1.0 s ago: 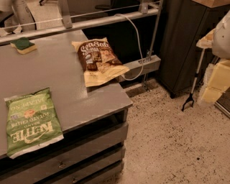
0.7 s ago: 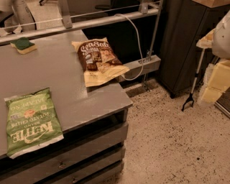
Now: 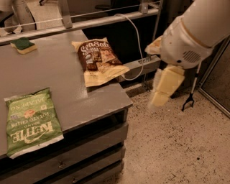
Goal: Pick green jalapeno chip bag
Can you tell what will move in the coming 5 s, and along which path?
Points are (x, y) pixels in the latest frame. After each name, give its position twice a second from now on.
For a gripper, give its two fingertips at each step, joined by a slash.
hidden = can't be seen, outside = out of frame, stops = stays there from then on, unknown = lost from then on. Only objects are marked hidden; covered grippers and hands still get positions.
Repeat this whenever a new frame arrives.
green jalapeno chip bag: (32, 121) (32, 121) (32, 121) (32, 121) (32, 121) (32, 121) (32, 121) (32, 122) (30, 123) (26, 115) (22, 105)
robot gripper with yellow fingers: (152, 109)/(146, 50) (98, 118)/(94, 58) (74, 123)/(73, 62) (62, 123)/(64, 66) (41, 126)/(47, 75) (33, 124)/(38, 83) (25, 123)/(29, 90) (19, 119)/(23, 97) (19, 112)/(21, 103) (19, 106)/(19, 103) (15, 97)/(15, 93)

